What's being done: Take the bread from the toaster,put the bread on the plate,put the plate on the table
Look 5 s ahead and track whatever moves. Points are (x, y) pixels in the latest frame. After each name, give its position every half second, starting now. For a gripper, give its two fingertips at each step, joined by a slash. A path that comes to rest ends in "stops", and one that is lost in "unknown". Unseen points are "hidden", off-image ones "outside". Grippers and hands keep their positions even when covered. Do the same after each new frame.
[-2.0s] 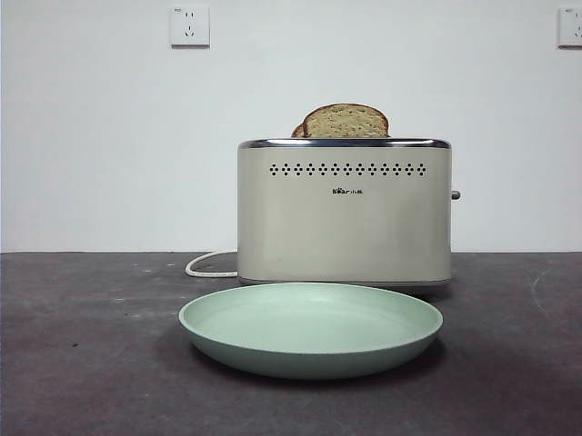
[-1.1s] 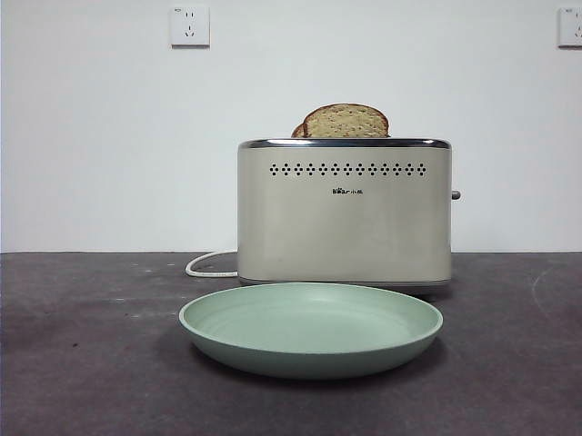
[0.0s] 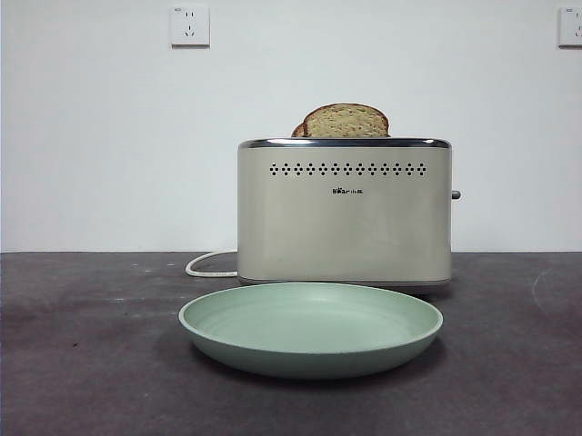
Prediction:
slice of bread: (346, 155) (346, 155) (346, 155) (346, 155) (346, 155) (345, 154) (341, 139) (320, 74) (267, 19) (172, 6) (77, 41)
left gripper: outside outside (244, 39)/(295, 3) (287, 106)/(338, 78) (306, 121)/(360, 109) (334, 116)/(344, 115) (325, 99)/(333, 98) outside outside outside outside
right gripper: outside outside outside outside outside outside outside outside outside (521, 20)/(580, 82) (463, 118)/(541, 181)

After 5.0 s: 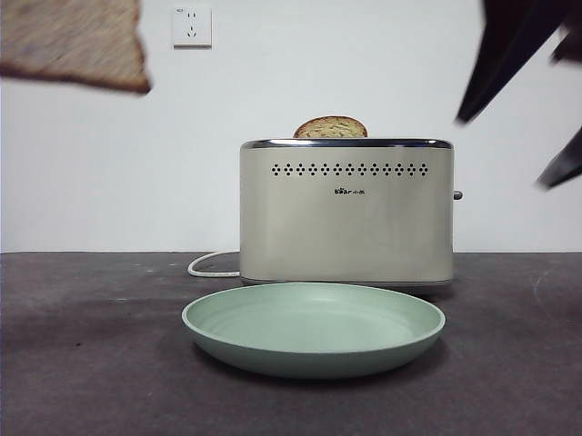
slice of bread: (73, 43) (47, 54) (51, 53) (63, 46) (91, 28) (95, 78) (114, 130) (130, 168) (215, 210) (318, 274) (310, 321)
light green plate: (310, 329) (310, 329) (308, 330) (300, 338) (241, 289) (156, 222) (126, 188) (133, 193) (196, 219) (308, 279) (302, 329)
left gripper: outside outside outside outside outside outside (73, 26)/(97, 17) (35, 24)/(82, 11) outside outside outside
right gripper: (460, 122)/(539, 185) (403, 266)/(477, 308) (399, 302)/(438, 322) (400, 297)/(413, 306) (359, 250)/(365, 253) (290, 191)/(296, 195) (260, 155)/(265, 161) (268, 157)/(274, 163) (325, 178)/(331, 184) (403, 242)/(410, 246) (398, 289)/(415, 297)

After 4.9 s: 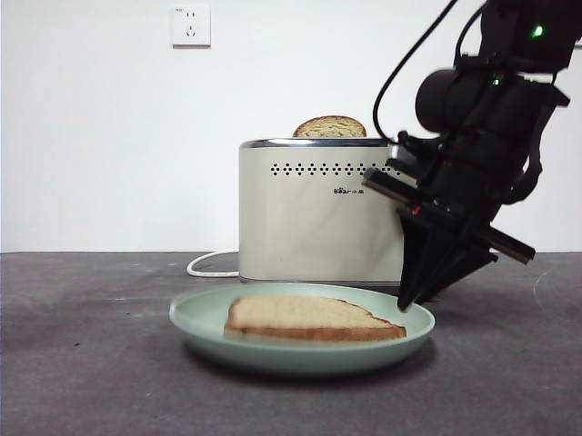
right gripper: (402, 310)/(409, 313) (382, 209)/(439, 233) (427, 39)/(487, 97) outside outside outside outside outside outside outside outside

